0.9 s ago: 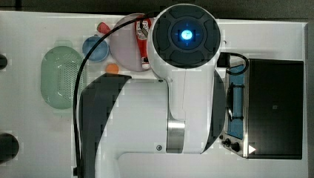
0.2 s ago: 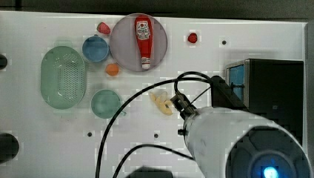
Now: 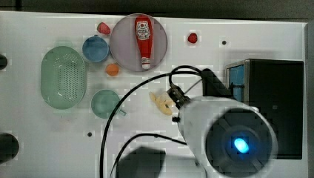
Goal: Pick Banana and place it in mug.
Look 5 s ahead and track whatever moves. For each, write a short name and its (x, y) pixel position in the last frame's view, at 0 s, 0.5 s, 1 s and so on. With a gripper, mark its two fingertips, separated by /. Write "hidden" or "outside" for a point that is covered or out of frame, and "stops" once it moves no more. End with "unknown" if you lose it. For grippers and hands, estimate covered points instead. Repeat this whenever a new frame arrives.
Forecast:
peeled yellow banana: (162, 103) (162, 103) (162, 103) (162, 103) (162, 103) (165, 102) (170, 106) (161, 117) (121, 123) (97, 121) (101, 111)
gripper: (199, 125)/(177, 99) (178, 121)/(158, 109) (179, 109)/(158, 105) (181, 110)/(162, 108) (170, 108)/(158, 108) (173, 112)/(165, 111) (178, 105)/(167, 104) (171, 120)/(159, 118) (108, 132)/(96, 131) (93, 121)/(83, 118) (102, 114)/(91, 110)

